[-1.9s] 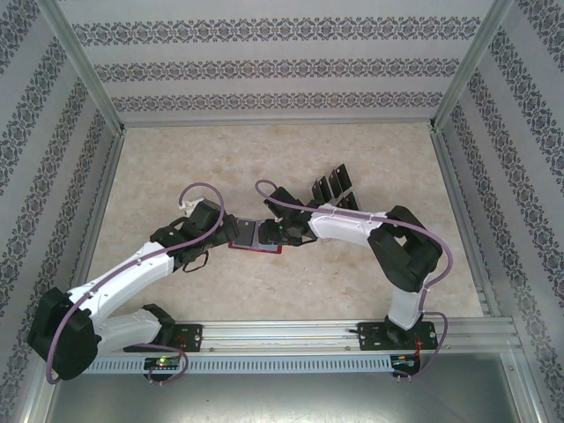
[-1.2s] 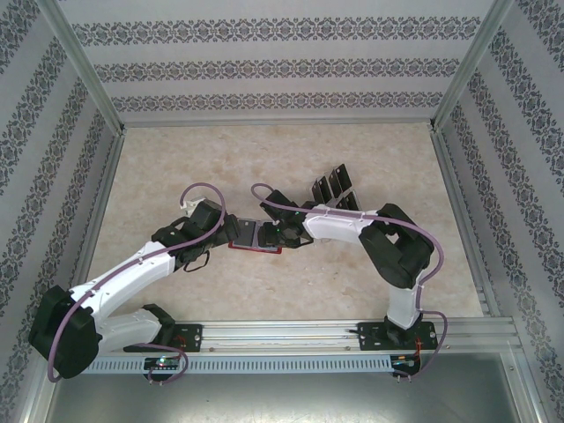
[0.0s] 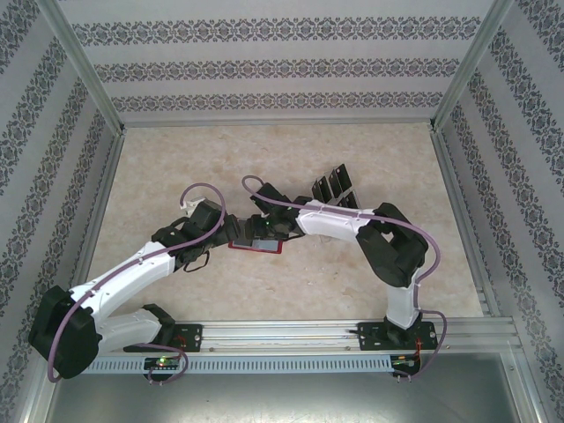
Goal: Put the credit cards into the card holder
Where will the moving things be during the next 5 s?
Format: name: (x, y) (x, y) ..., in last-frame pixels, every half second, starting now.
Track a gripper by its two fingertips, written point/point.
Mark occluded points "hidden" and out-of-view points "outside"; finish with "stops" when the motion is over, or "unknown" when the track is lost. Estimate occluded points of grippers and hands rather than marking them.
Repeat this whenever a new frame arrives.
black credit card: (318, 194) (318, 194) (318, 194) (318, 194) (318, 194) (318, 194) (318, 194) (318, 194) (318, 194) (318, 190) (305, 186)
robot's left gripper: (200, 235)/(231, 225) (194, 229)/(225, 218) (193, 228)/(224, 216) (199, 228)/(230, 222) (208, 225)/(239, 222) (212, 223)/(241, 220) (213, 223)/(243, 219) (213, 222)/(243, 219) (213, 223)/(243, 220) (212, 224)/(242, 220) (206, 227)/(236, 225)
robot's right gripper: (250, 234)/(264, 234) (230, 229)/(244, 230) (232, 227)/(246, 229) (282, 199)/(296, 201) (310, 188)/(321, 186) (313, 189)/(322, 186) (317, 191)/(324, 189) (318, 193)/(322, 192) (318, 193)/(318, 193) (316, 189)/(317, 189) (305, 186)/(306, 186)

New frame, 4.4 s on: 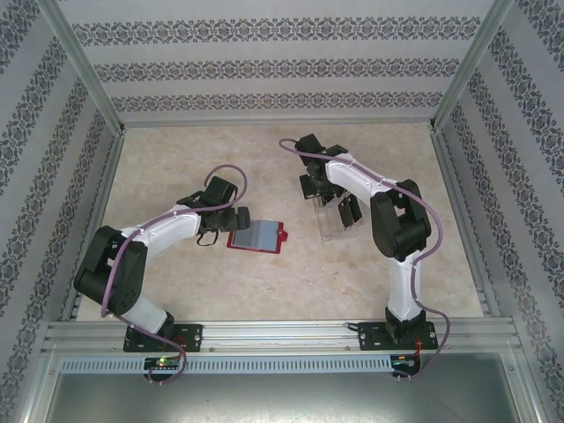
black credit card: (318, 192) (311, 181) (271, 219) (267, 224) (264, 228) (263, 229) (260, 230) (260, 233) (264, 236) stops
robot's left gripper: (213, 223)/(242, 220) (207, 227)/(237, 224) (204, 228)/(234, 226) (202, 233)/(232, 232) (201, 236)/(231, 236) (201, 236)/(231, 236) (200, 236)/(230, 236) (197, 235)/(228, 235) (200, 241)/(230, 241) (210, 226)/(241, 227) (211, 229)/(241, 233)
robot's right gripper: (317, 192)/(318, 192) (310, 180)/(311, 180) (277, 218)/(278, 218) (270, 226)/(270, 227) (268, 229)/(268, 230) (267, 231)/(268, 231) (265, 231)/(265, 231) (262, 233)/(263, 233) (272, 237)/(273, 237) stops

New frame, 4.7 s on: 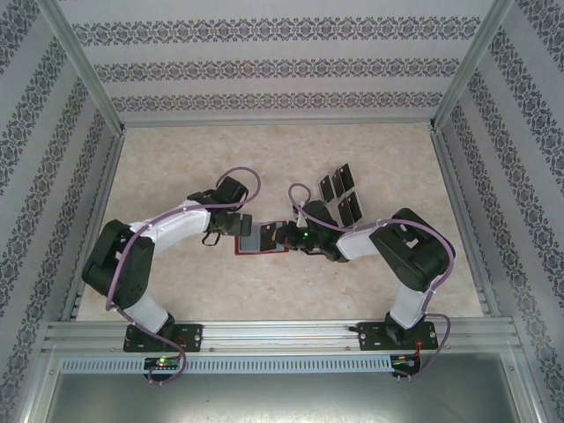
robot's left gripper: (212, 225)/(242, 227) (209, 233)/(239, 237) (209, 234)/(238, 238) (209, 234)/(238, 238) (208, 234)/(238, 237) (205, 233)/(235, 237) (203, 235)/(233, 239) stops
robot's right gripper: (274, 238)/(274, 238) (273, 239)/(274, 239) (273, 235)/(273, 235) (271, 236)/(271, 236) (270, 237)/(271, 237) (268, 238)/(269, 238) (269, 239)/(269, 239) (266, 238)/(266, 238) (267, 239)/(267, 239) (265, 239)/(266, 239) (262, 236)/(263, 237)

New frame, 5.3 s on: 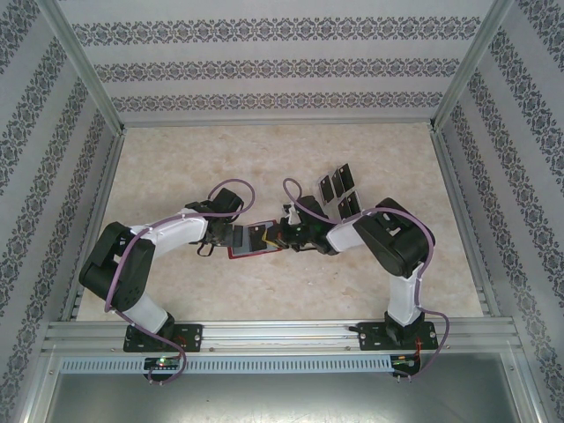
black credit card: (257, 238) (257, 238) (251, 242) (255, 242) (255, 242) (256, 242) (256, 242) (251, 243) (246, 243) (243, 242) (241, 242)
robot's left gripper: (202, 238)/(233, 240) (202, 238)/(233, 240) (203, 238)/(233, 240) (203, 238)/(233, 240) (217, 235)/(248, 237) (231, 240)/(261, 242) (235, 238)/(265, 240) (231, 242)/(261, 244) (223, 242)/(254, 244) (218, 241)/(249, 242) (219, 233)/(250, 232)
robot's right gripper: (264, 239)/(264, 239) (262, 239)/(262, 239) (257, 242)/(258, 242) (258, 238)/(268, 244) (273, 245)/(273, 246) (275, 245)/(276, 246) (275, 246)/(276, 246) (276, 246)/(276, 246) (276, 245)/(276, 246) (275, 245)/(276, 245) (275, 234)/(277, 235)

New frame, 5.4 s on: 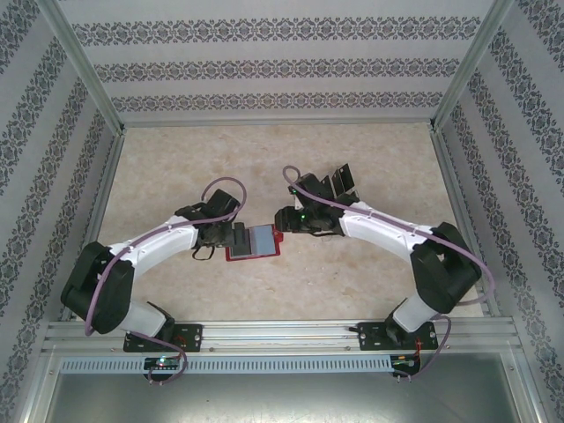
red card holder: (253, 242) (253, 242) (253, 242) (253, 242) (249, 244) (248, 244) (249, 245) (251, 246) (259, 245) (266, 244) (272, 243)
robot's left gripper: (206, 239)/(237, 237) (210, 242)/(237, 233) (211, 240)/(238, 230) (212, 241)/(239, 230) (213, 243)/(241, 234) (215, 241)/(242, 233) (222, 238)/(249, 232) (220, 239)/(248, 233) (225, 240)/(253, 234) (250, 235)/(275, 230) (264, 236)/(288, 230)
robot's right gripper: (279, 224)/(292, 224) (271, 237)/(287, 233) (275, 234)/(284, 231) (282, 232)/(282, 231) (281, 237)/(282, 237) (281, 238)/(282, 238) (283, 241)/(283, 241) (283, 241)/(284, 241) (284, 240)/(284, 240) (286, 238)/(286, 238) (295, 238)/(295, 238)

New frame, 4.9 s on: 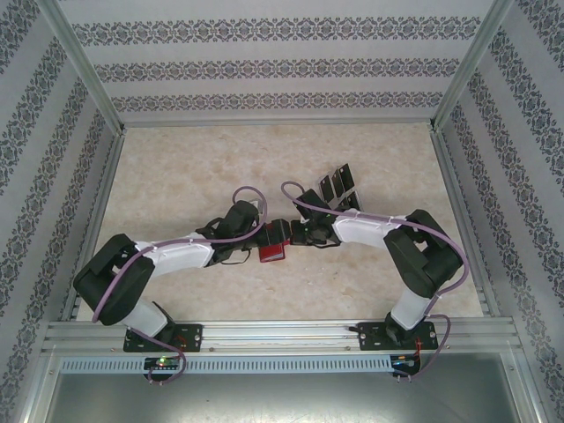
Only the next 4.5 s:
red card holder: (272, 243) (272, 243) (273, 243) (274, 245) (275, 248) (274, 254) (271, 258) stops
robot's left gripper: (263, 236)/(288, 230) (250, 219)/(277, 213) (220, 232)/(251, 231) (230, 238)/(259, 239) (237, 242)/(266, 245) (233, 255)/(264, 256) stops
robot's right gripper: (294, 238)/(295, 238) (293, 235)/(293, 235) (293, 237)/(293, 237) (292, 238)/(293, 238) (290, 238)/(290, 238) (281, 243)/(282, 243) (279, 252)/(279, 252) (279, 252)/(281, 252) (283, 245)/(291, 244) (277, 245)/(286, 243)

